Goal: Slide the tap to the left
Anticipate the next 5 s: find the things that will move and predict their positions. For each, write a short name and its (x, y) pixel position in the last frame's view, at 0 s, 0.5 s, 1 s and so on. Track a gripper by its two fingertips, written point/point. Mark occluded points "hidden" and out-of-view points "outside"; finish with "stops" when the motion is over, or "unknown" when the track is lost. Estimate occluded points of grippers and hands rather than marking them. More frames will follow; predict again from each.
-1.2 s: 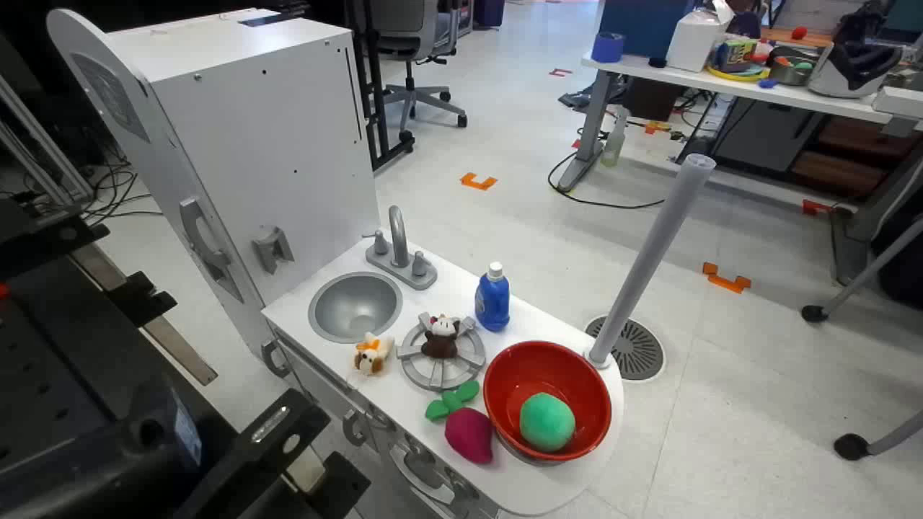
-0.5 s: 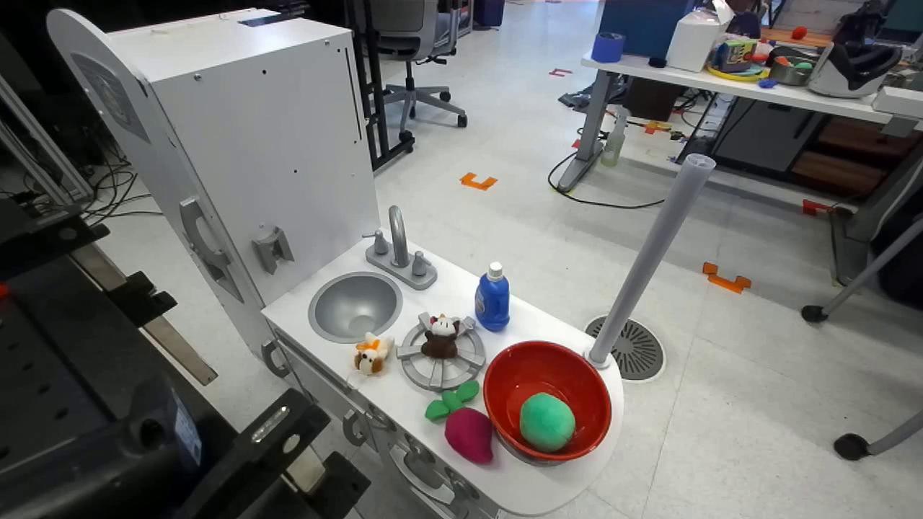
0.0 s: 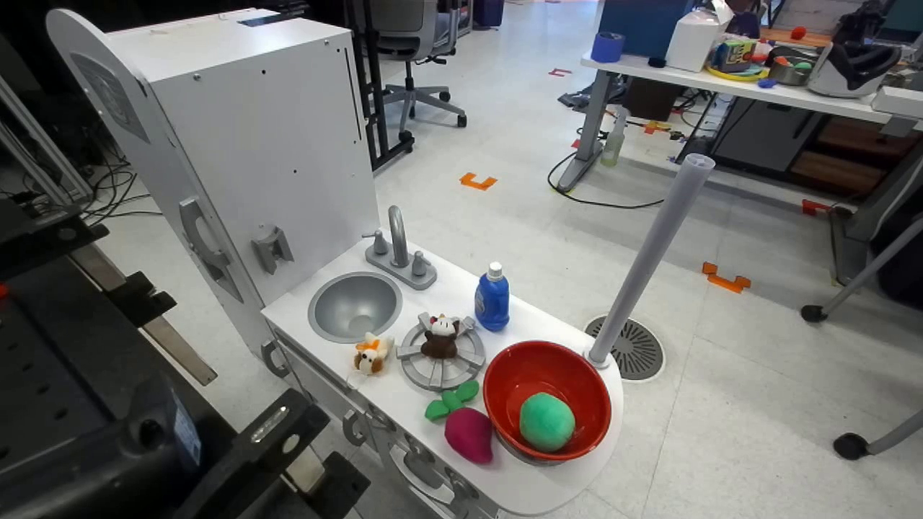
gripper: outside outside (482, 138)/(391, 134) (497, 266)/(431, 246) (463, 262)/(400, 252) (459, 275)/(395, 265) (492, 293)/(427, 278) (490, 292)/(426, 278) (459, 253)/(402, 249) (420, 244)/(370, 252) (401, 243)/(353, 254)

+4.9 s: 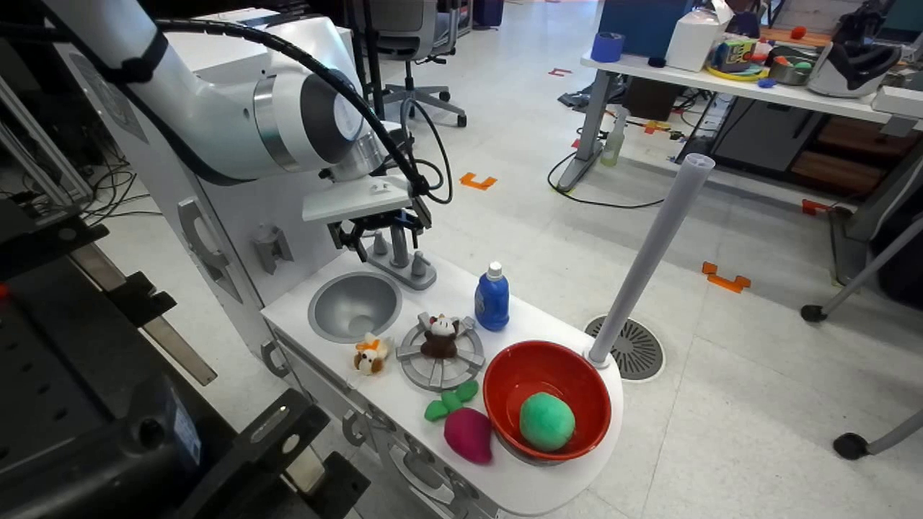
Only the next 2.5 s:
gripper: (415, 247)/(367, 258) (387, 243)/(337, 248) (381, 245)/(330, 244) (371, 243)/(320, 237) (352, 238)/(300, 226) (349, 238)/(298, 224)

